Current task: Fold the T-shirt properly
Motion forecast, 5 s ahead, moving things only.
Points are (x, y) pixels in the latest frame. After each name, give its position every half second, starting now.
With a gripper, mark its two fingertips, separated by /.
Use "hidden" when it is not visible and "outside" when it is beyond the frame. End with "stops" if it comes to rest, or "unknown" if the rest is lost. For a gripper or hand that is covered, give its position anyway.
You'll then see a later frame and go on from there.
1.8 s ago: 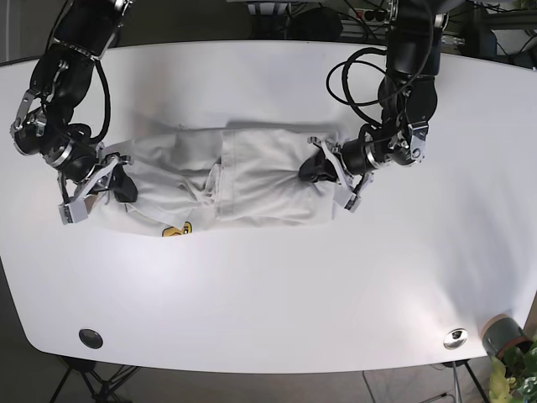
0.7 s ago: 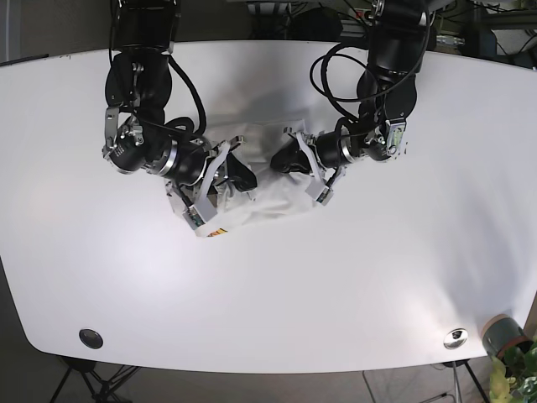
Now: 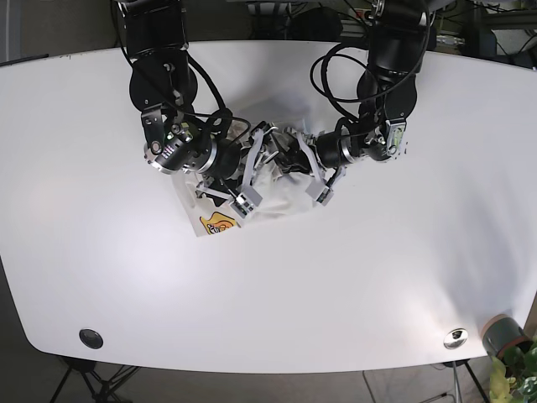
robot's left gripper: (282, 167)/(282, 167) (286, 169)/(285, 169) (315, 184)/(314, 184) (368, 183)/(367, 183) (376, 176)/(375, 175) (375, 173)/(374, 172) (376, 168)/(375, 168) (375, 169)/(374, 169) (375, 163)/(375, 163) stops
robot's right gripper: (287, 167)/(257, 190) (296, 175)/(265, 201) (309, 183)/(279, 213) (307, 187)/(276, 217) (279, 197)/(246, 221) (301, 176)/(270, 196) (338, 194)/(318, 206) (323, 190)/(286, 223) (325, 169)/(296, 203) (325, 176)/(315, 189) (326, 192)/(324, 195)

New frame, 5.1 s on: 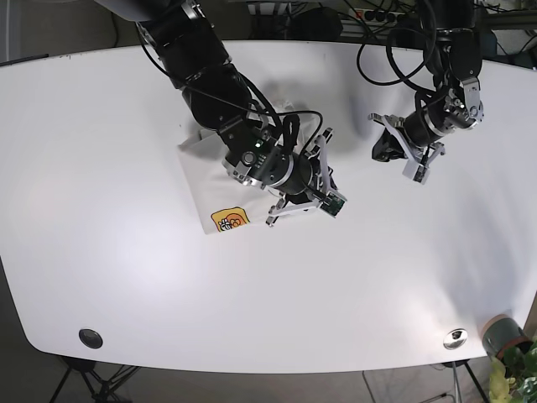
white T-shirt with yellow print: (253, 170) (257, 179) (258, 180) (256, 176) (255, 174) (255, 174) (255, 174) (255, 174) (258, 171) (274, 157) (274, 157)
robot's left gripper: (379, 160)/(378, 160) (379, 159)/(378, 159) (378, 153)/(377, 153) (378, 155)/(378, 154) (378, 165)/(377, 164) (376, 187)/(376, 187) (357, 224)/(343, 216) (329, 232)/(316, 225) (327, 233)/(314, 227) (338, 230)/(325, 223) (353, 249)/(340, 243)
robot's right gripper: (327, 196)/(325, 198) (295, 241)/(292, 243) (314, 236)/(311, 238) (341, 205)/(330, 214) (341, 220)/(305, 242) (313, 156)/(277, 181) (313, 123)/(280, 149) (305, 134)/(281, 152) (320, 131)/(317, 134) (328, 104)/(325, 107) (348, 104)/(325, 128)

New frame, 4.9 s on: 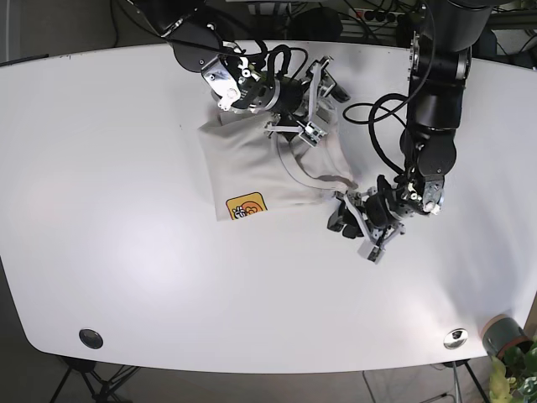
white T-shirt with yellow print: (274, 157) (274, 157) (274, 157) (274, 157) (274, 158) (277, 161) (281, 170) (283, 182) (286, 187) (292, 188) (292, 189)
robot's left gripper: (346, 236)/(334, 230) (362, 269)/(347, 261) (316, 233)/(303, 220) (292, 179)/(280, 165) (297, 142)/(285, 129) (329, 150)/(317, 139) (337, 181)/(325, 171) (334, 210)/(323, 201) (328, 232)/(317, 223) (344, 270)/(331, 261) (327, 245)/(313, 232)
robot's right gripper: (344, 102)/(323, 125) (325, 154)/(296, 175) (263, 201)/(236, 212) (241, 220)/(228, 223) (246, 217)/(233, 220) (230, 216)/(217, 218) (217, 207)/(205, 209) (221, 188)/(209, 191) (234, 164)/(221, 168) (248, 169)/(235, 175) (274, 202)/(261, 209)

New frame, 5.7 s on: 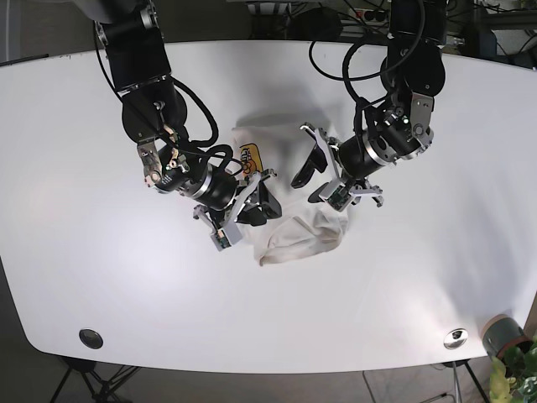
white T-shirt with yellow print: (292, 190) (293, 187) (295, 186) (296, 185) (296, 185) (296, 185) (296, 185) (297, 186) (327, 187) (396, 188) (467, 182)
robot's left gripper: (313, 200)/(299, 187) (315, 175)/(303, 165) (321, 174)/(309, 165) (331, 199)/(317, 188) (342, 234)/(312, 224) (330, 250)/(285, 245) (318, 226)/(278, 217) (320, 220)/(282, 210) (336, 222)/(298, 211) (411, 218)/(375, 208) (482, 204)/(450, 193)
robot's right gripper: (276, 214)/(263, 219) (270, 193)/(258, 197) (269, 194)/(257, 197) (268, 217)/(255, 222) (216, 250)/(202, 252) (209, 248)/(195, 251) (208, 245)/(194, 247) (208, 244)/(195, 246) (209, 244)/(195, 246) (209, 240)/(196, 242) (214, 242)/(200, 244)

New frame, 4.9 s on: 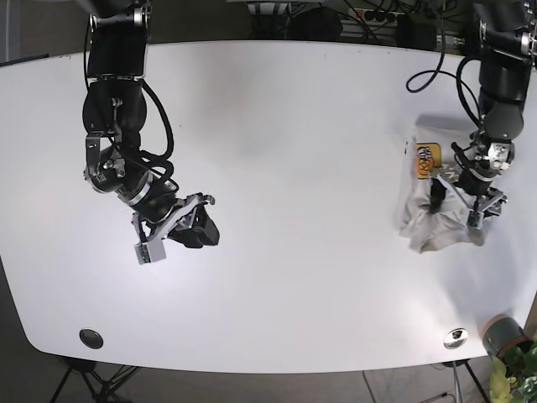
white T-shirt with yellow print: (451, 188) (529, 157) (535, 142) stops
black T-shirt with colourful print: hidden hidden hidden hidden (169, 212) (261, 170) (271, 166) (277, 163) stops
robot's left gripper: (467, 209)/(434, 199) outside/(508, 168) outside/(526, 170) outside/(509, 209) (485, 244)/(447, 236) (410, 222)/(369, 211) (410, 219)/(368, 208) (408, 210)/(367, 199) (411, 206)/(370, 199) stops
robot's right gripper: (213, 241)/(200, 243) (213, 240)/(200, 242) (207, 239)/(193, 241) (197, 238)/(183, 240) (169, 235)/(153, 238) (169, 201)/(154, 205) (172, 200)/(156, 204) (191, 193)/(168, 198) (195, 204)/(169, 211) (209, 170)/(186, 174) (215, 133)/(186, 137)

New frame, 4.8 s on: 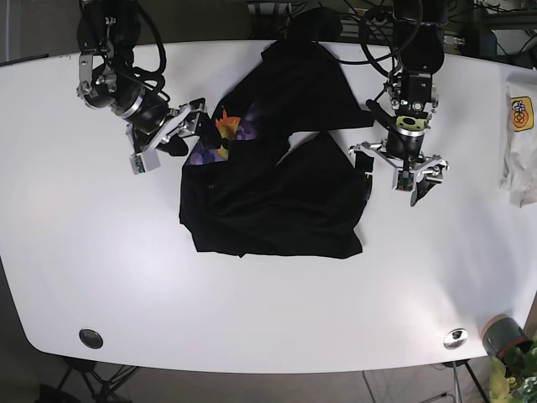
black T-shirt with colourful print: (277, 163) (277, 163) (277, 163) (277, 163) (277, 163) (276, 163) (274, 164) (270, 167) (265, 171) (256, 188) (246, 202)
robot's left gripper: (413, 205)/(372, 198) (413, 204)/(372, 198) (413, 204)/(372, 197) (412, 200)/(371, 193) (413, 198)/(372, 192) (439, 189)/(400, 185) (452, 183)/(413, 181) (452, 181)/(413, 178) (452, 181)/(413, 179) (452, 186)/(413, 184) (427, 205)/(387, 205)
robot's right gripper: (216, 146)/(187, 151) (217, 117)/(188, 121) (248, 72)/(220, 78) (268, 60)/(241, 69) (277, 51)/(251, 61) (277, 61)/(252, 70) (284, 69)/(259, 76) (267, 76)/(263, 77) (243, 89)/(240, 90) (202, 139)/(199, 139) (172, 179)/(169, 179)

